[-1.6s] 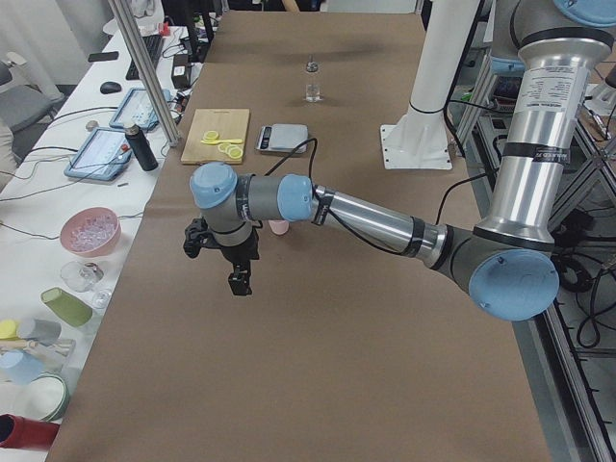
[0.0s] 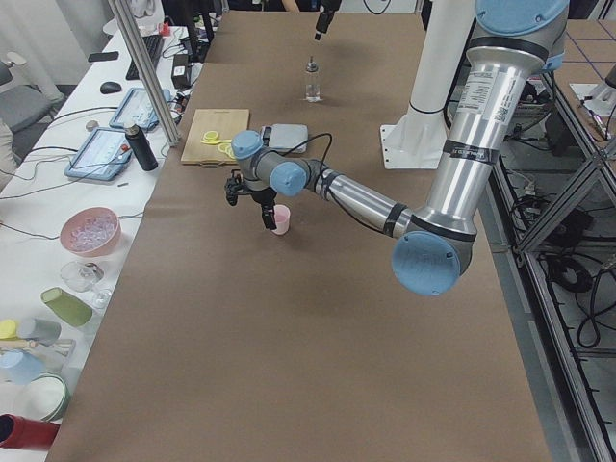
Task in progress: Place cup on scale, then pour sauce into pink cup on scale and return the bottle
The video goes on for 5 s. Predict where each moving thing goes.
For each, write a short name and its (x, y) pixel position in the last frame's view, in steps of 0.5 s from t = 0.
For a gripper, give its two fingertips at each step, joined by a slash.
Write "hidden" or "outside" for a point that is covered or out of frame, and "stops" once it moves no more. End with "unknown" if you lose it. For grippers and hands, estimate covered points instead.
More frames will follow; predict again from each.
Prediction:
pink cup: (279, 219) (279, 219) (279, 219) (279, 219) (279, 217) (279, 211) (279, 203) (280, 165) (280, 143) (279, 130) (281, 121)
robot's left gripper: (273, 229)/(272, 207) (274, 227)/(273, 208) (274, 227)/(274, 212) (276, 230)/(277, 214) (280, 229)/(281, 216) (281, 224)/(281, 222) (280, 208)/(280, 207) (282, 167)/(282, 166) (283, 142)/(283, 141) (283, 128)/(282, 128) (288, 122)/(288, 122)
robot's right gripper: (316, 39)/(322, 33) (337, 60)/(341, 49) (341, 73)/(345, 60) (339, 84)/(341, 70) (336, 84)/(338, 71) (330, 79)/(332, 66) (326, 82)/(327, 70) (324, 86)/(323, 75) (318, 85)/(317, 73) (313, 81)/(312, 69) (309, 84)/(308, 72)

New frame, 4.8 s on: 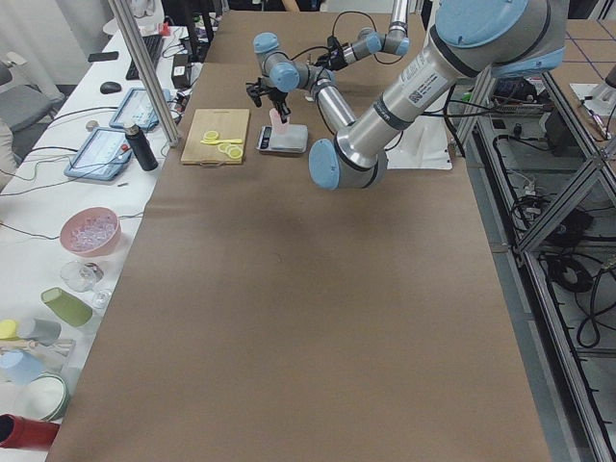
clear glass sauce bottle: (312, 82) (312, 82) (312, 82) (311, 81) (311, 79) (307, 77) (293, 73) (285, 71) (285, 71) (285, 73) (289, 78)
robot's left gripper: (285, 123)/(285, 123) (292, 122)/(291, 122) (292, 124)/(292, 123) (290, 123)/(282, 110) (286, 131)/(283, 115) (278, 146)/(280, 129) (263, 169)/(270, 151) (238, 198)/(249, 178) (226, 236)/(240, 212) (237, 280)/(251, 251) (236, 307)/(251, 275)
robot's right gripper: (310, 82)/(309, 69) (308, 86)/(308, 74) (309, 87)/(308, 75) (309, 87)/(308, 75) (307, 83)/(306, 74) (304, 71)/(303, 62) (290, 72)/(289, 61) (277, 79)/(275, 66) (275, 77)/(271, 62) (283, 82)/(278, 67) (287, 87)/(282, 73)

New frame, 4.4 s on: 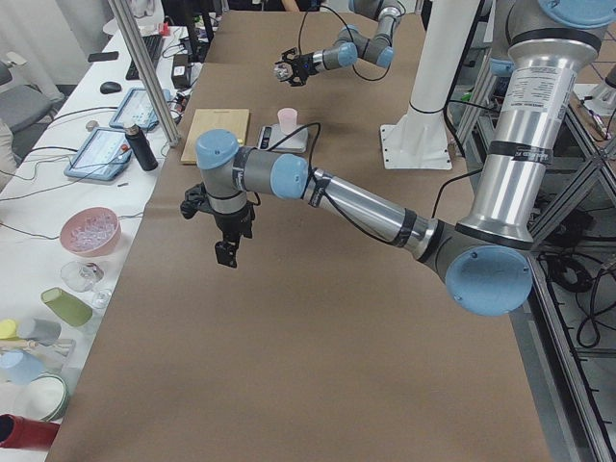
clear glass sauce bottle: (284, 71) (288, 77) (288, 81) (287, 82) (285, 83) (284, 84) (285, 72) (287, 60) (288, 52) stops
robot's left gripper: (234, 269)/(249, 242) (237, 304)/(252, 272) (240, 318)/(254, 285) (248, 329)/(260, 294) (251, 338)/(262, 300) (250, 331)/(260, 293) (247, 319)/(258, 282) (246, 311)/(259, 274) (245, 311)/(258, 275) (247, 326)/(259, 289) (244, 356)/(255, 317)
robot's right gripper: (281, 81)/(277, 65) (287, 86)/(282, 72) (287, 87)/(282, 75) (285, 89)/(279, 78) (283, 89)/(277, 79) (283, 88)/(276, 78) (284, 88)/(278, 75) (285, 79)/(280, 64) (284, 60)/(281, 44) (285, 56)/(284, 42) (285, 58)/(285, 49)

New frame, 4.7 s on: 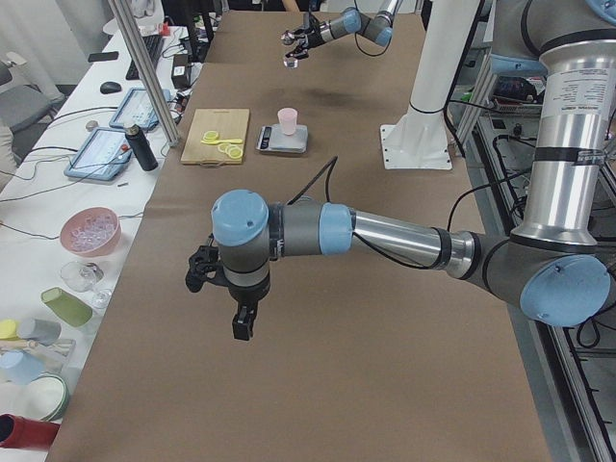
clear glass sauce bottle: (290, 50) (290, 55) (290, 59) (291, 63) (292, 65) stops
robot's left gripper: (247, 337)/(258, 299) (244, 358)/(255, 320) (245, 360)/(256, 321) (245, 360)/(256, 321) (244, 359)/(255, 320) (246, 361)/(256, 322) (249, 363)/(260, 324) (252, 366)/(262, 326) stops
robot's right gripper: (286, 56)/(286, 44) (284, 58)/(285, 49) (285, 62)/(286, 54) (287, 67)/(288, 59) (288, 69)/(289, 61) stops

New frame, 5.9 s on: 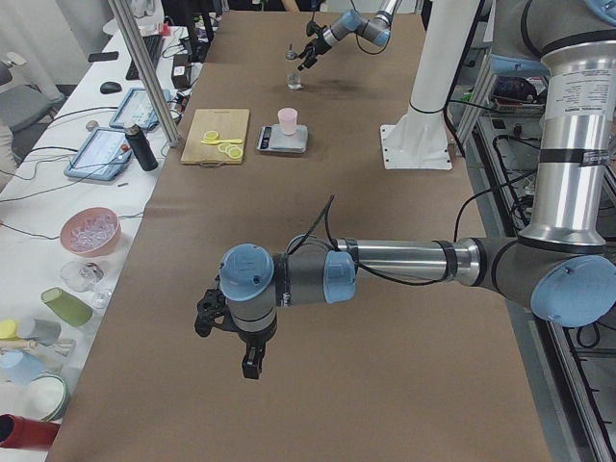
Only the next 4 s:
robot's right gripper: (301, 69)/(301, 58) (310, 58)/(311, 47) (309, 38)/(310, 28) (299, 17)/(299, 5) (286, 2)/outside (285, 4)/outside (297, 12)/(303, 7) (303, 13)/(305, 7) (308, 12)/(310, 4)

